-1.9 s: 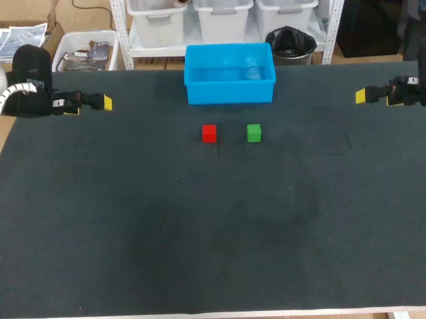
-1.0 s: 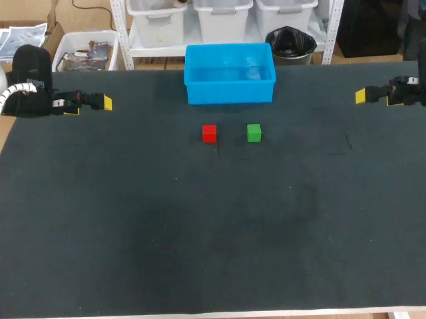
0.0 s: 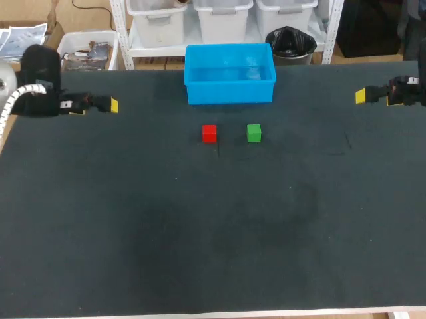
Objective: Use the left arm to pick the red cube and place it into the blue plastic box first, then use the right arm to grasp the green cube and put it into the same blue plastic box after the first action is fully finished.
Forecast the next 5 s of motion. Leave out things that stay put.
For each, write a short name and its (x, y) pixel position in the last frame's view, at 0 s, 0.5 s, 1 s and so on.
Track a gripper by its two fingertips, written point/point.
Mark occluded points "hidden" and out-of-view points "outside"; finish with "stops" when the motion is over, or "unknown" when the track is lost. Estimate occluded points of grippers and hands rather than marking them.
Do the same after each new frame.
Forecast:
robot's left gripper: (82, 110)/(113, 109) (98, 107)/(132, 107) (120, 101)/(157, 98) (141, 101)/(181, 98) (153, 103)/(194, 100) (169, 109)/(210, 106) (178, 112)/(219, 109) (178, 112)/(218, 108) (178, 112)/(218, 108) (182, 116)/(222, 113) (185, 122)/(224, 119)

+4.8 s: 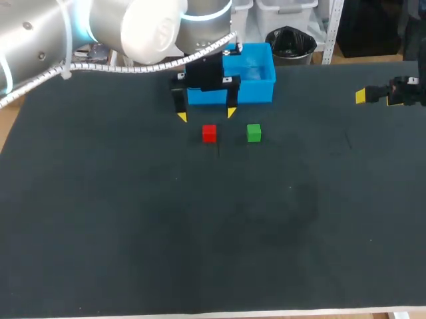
red cube: (210, 134) (210, 134) (210, 134) (210, 134) (210, 134) (205, 128) (201, 111) (198, 87) (199, 62) (204, 45) (212, 35)
robot's left gripper: (185, 118)/(224, 115) (184, 127)/(222, 124) (184, 129)/(221, 127) (184, 137)/(220, 136) (187, 140)/(222, 138) (197, 137)/(209, 137) (193, 116)/(205, 116) (188, 91)/(201, 90) (192, 70)/(205, 67) (199, 52)/(212, 47) (209, 43)/(220, 37)

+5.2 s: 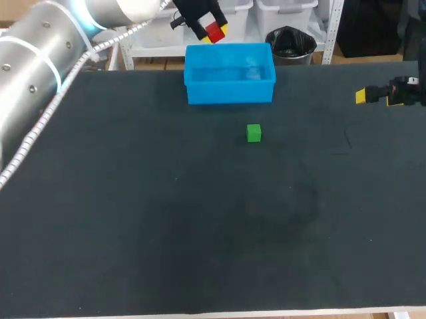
red cube: (215, 33) (220, 50) (226, 68) (230, 78) (231, 79) stops
robot's left gripper: (210, 42)/(221, 35) (213, 48)/(223, 41) (212, 54)/(221, 47) (198, 57)/(226, 38) (190, 55)/(221, 39) (175, 61)/(209, 47) (175, 66)/(209, 58) (168, 78)/(199, 75) (153, 81)/(179, 84) (143, 86)/(163, 94) (141, 90)/(160, 99)

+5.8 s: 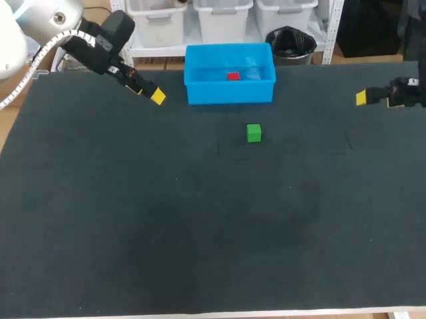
robot's right gripper: (360, 102)/(389, 104) (353, 100)/(384, 101) (324, 93)/(355, 92) (299, 88)/(332, 85) (281, 90)/(316, 86) (270, 92)/(308, 86) (257, 88)/(297, 81) (245, 81)/(285, 79) (245, 80)/(284, 78) (245, 80)/(284, 78) (243, 91)/(282, 89)

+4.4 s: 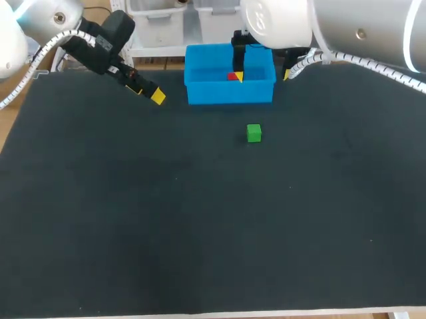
green cube: (254, 133) (254, 133) (254, 133) (254, 133) (254, 133) (254, 133) (254, 133) (255, 133) (257, 133) (260, 126) (262, 108)
robot's right gripper: (245, 80)/(284, 78) (244, 89)/(283, 87) (239, 102)/(277, 99) (240, 106)/(278, 104) (237, 118)/(274, 116) (240, 126)/(276, 124) (239, 129)/(275, 128) (238, 134)/(273, 133) (249, 135)/(266, 135) (255, 127)/(268, 127) (258, 110)/(271, 109)

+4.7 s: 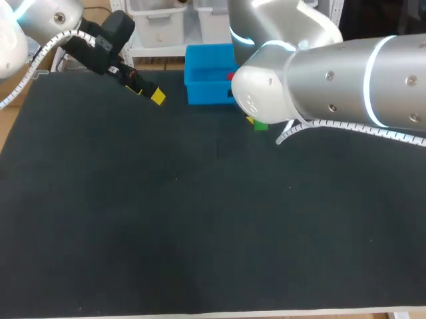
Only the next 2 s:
green cube: (261, 122) (262, 99) (262, 78) (260, 63) (259, 52)
robot's right gripper: (257, 122)/(270, 121) (257, 99)/(270, 98) (255, 78)/(268, 78) (255, 62)/(267, 63) (249, 49)/(260, 50)

